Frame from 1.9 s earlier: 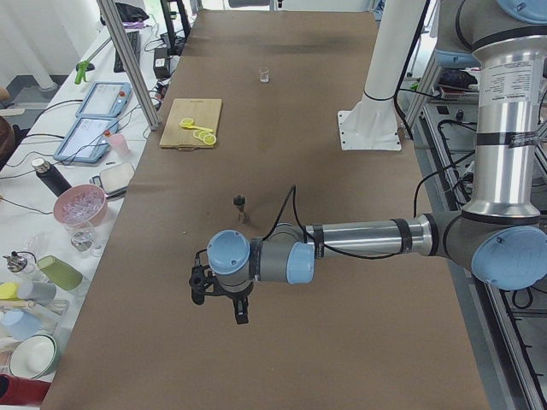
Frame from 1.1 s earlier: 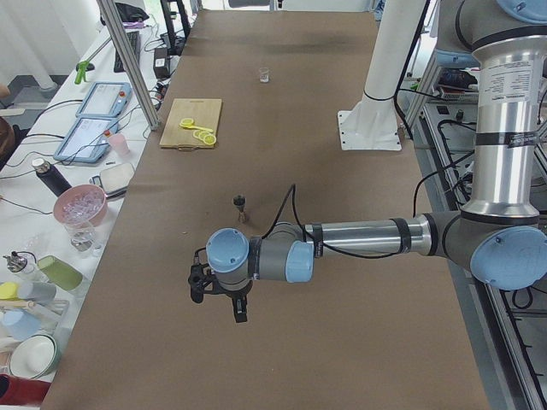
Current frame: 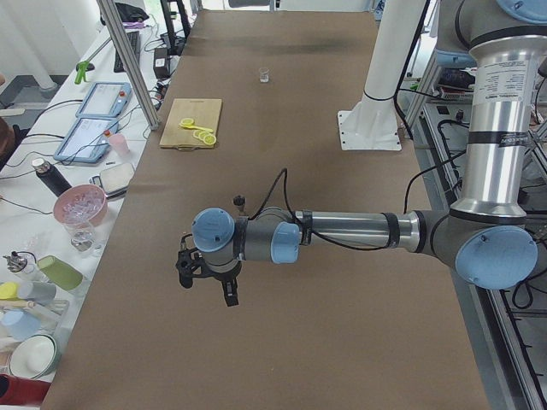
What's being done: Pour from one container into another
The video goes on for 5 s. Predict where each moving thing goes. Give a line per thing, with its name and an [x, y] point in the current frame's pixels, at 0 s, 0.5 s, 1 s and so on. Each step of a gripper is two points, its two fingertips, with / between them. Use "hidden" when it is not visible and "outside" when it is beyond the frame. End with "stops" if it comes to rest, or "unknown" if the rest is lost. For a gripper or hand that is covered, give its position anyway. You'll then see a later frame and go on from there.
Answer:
robot's left gripper: [234, 298]/[230, 267] [239, 254]/[228, 228] [251, 213]/[240, 190] [255, 198]/[247, 175] [267, 187]/[261, 166] [283, 185]/[278, 164] [278, 187]/[275, 166] [271, 192]/[267, 172] [266, 200]/[262, 180] [261, 201]/[256, 181] [258, 205]/[253, 185]
robot's right gripper: [279, 10]/[279, 4] [278, 14]/[276, 9] [278, 21]/[272, 16] [277, 28]/[269, 22] [277, 35]/[268, 30] [279, 44]/[267, 40] [280, 52]/[265, 49] [282, 57]/[267, 57] [279, 56]/[264, 56] stops

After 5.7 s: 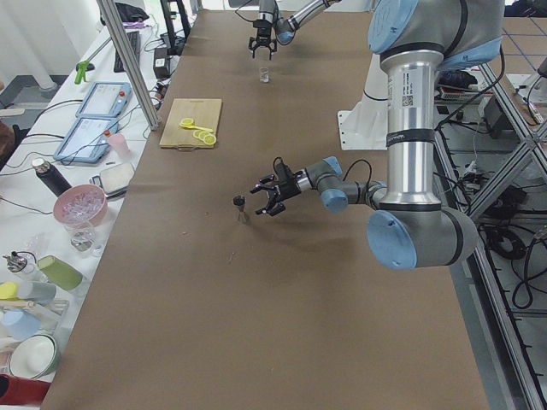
steel jigger: [241, 208] [241, 208] [241, 208] [241, 208] [241, 208] [241, 208] [241, 208] [241, 208] [238, 205] [236, 202] [234, 195]
robot's left gripper: [255, 213]/[251, 194] [252, 214]/[247, 195] [248, 216]/[243, 198] [244, 217]/[239, 200] [241, 216]/[237, 200] [238, 215]/[235, 199] [238, 215]/[235, 201] [238, 216]/[235, 203] [236, 214]/[235, 208] [235, 213]/[234, 209] [228, 204]/[227, 200]
robot's right gripper: [271, 62]/[255, 61] [273, 70]/[258, 68] [275, 73]/[259, 72] [274, 75]/[260, 74] [275, 74]/[260, 73] [275, 75]/[260, 74] [273, 76]/[258, 75] stops

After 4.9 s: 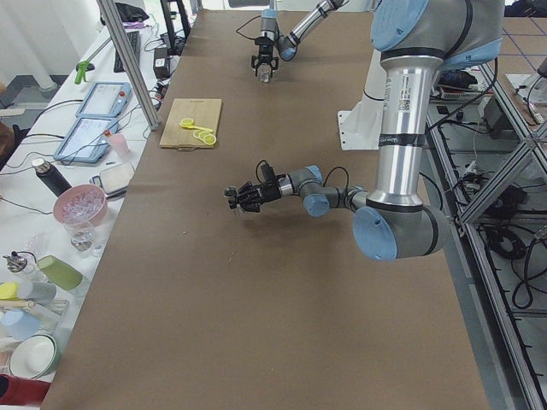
steel jigger: [234, 200] [232, 183] [234, 152] [241, 123] [250, 107] [257, 100] [262, 100] [269, 101] [277, 100] [284, 99] [281, 98]
small clear glass cup: [264, 75] [264, 75] [264, 75] [264, 75] [264, 75] [264, 75] [263, 74] [261, 71] [259, 67] [260, 63] [267, 63]
robot's left gripper: [230, 207]/[229, 203] [227, 191]/[226, 187] [229, 160]/[229, 157] [236, 116]/[239, 114] [249, 105]/[253, 103] [253, 101]/[257, 100] [259, 102]/[263, 101] [263, 103]/[267, 102] [279, 103]/[283, 102] [279, 100]/[283, 99] [274, 99]/[278, 98]
robot's right gripper: [272, 79]/[258, 78] [271, 80]/[258, 78] [271, 80]/[259, 79] [271, 81]/[259, 80] [270, 81]/[261, 81] [270, 82]/[261, 81] [268, 80]/[260, 79] [265, 78]/[257, 77] [264, 76]/[255, 75] [264, 70]/[255, 69] [270, 65]/[260, 64]

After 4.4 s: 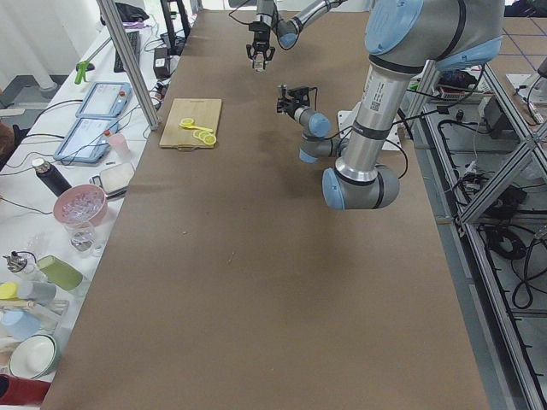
small clear glass cup: [259, 63] [266, 63] [274, 62] [279, 62] [277, 62] [275, 63] [273, 63] [276, 64] stops
robot's right gripper: [264, 71]/[255, 70] [269, 65]/[259, 64] [281, 67]/[271, 66] [285, 70]/[275, 70] [284, 72]/[273, 72] [281, 72]/[271, 73] [279, 71]/[268, 71] [281, 71]/[271, 71] [286, 72]/[276, 72] stops

